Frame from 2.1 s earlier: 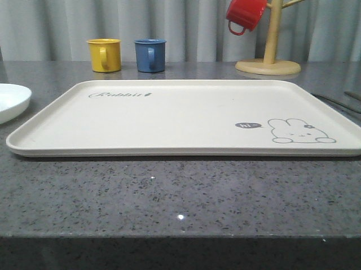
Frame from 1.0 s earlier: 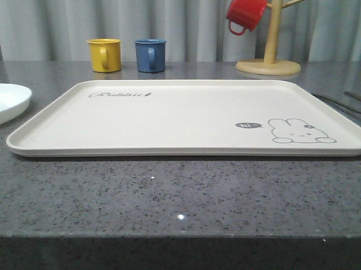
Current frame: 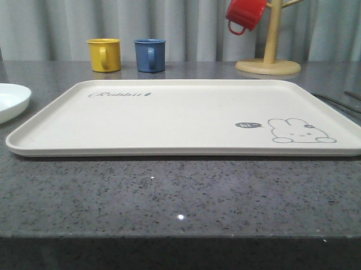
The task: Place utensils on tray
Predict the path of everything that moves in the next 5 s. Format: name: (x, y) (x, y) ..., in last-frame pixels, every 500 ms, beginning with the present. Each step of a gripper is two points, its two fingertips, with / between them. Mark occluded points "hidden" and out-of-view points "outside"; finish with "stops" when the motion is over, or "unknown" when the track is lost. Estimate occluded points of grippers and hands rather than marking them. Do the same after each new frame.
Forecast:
white plate: (11, 102) (11, 102) (11, 102) (11, 102) (10, 102) (16, 87) (74, 52) (117, 92) (121, 107) stops
left gripper: outside outside outside outside outside outside (89, 46)/(101, 54) (135, 86)/(154, 96) (129, 88)/(152, 96) (77, 39)/(92, 38) outside

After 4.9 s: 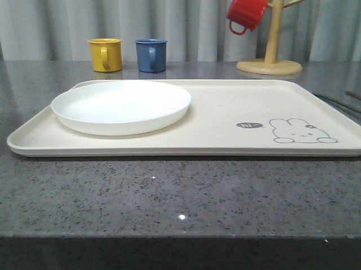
metal fork: (340, 104) (340, 104) (340, 104) (340, 104) (340, 104) (340, 104) (340, 104) (340, 104) (340, 101) (336, 70) (278, 79)
right gripper: outside outside outside outside outside outside (343, 92)/(350, 94) (340, 103)/(348, 106) (344, 109)/(352, 111) (331, 76)/(339, 78) (263, 78)/(271, 79)

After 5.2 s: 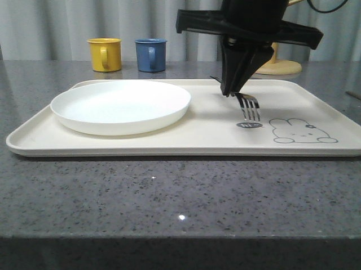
metal fork: (240, 98) (238, 107) (236, 115) stops
pair of metal chopsticks: (354, 96) (354, 96) (354, 96) (354, 96) (354, 96) (354, 96) (354, 96) (353, 30) (304, 74) (278, 108) (275, 118)
right gripper: (225, 95)/(233, 95) (223, 99)/(238, 100) (221, 104)/(243, 105) (262, 64)/(285, 64) outside outside outside outside (294, 72)/(306, 74) (269, 107)/(281, 108) (265, 111)/(282, 112)

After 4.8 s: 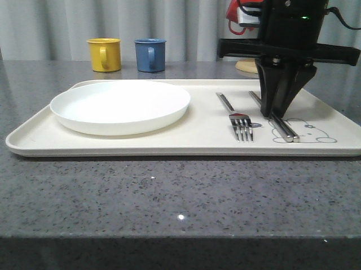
metal spoon: hidden hidden hidden hidden hidden hidden (346, 32) (324, 80) (319, 117) (316, 121) (315, 122)
right gripper: (266, 116)/(278, 117) (300, 79)/(315, 79) (354, 33)/(360, 34) outside outside outside outside (297, 68)/(306, 69) (297, 85)/(308, 86) (302, 36)/(319, 38) outside

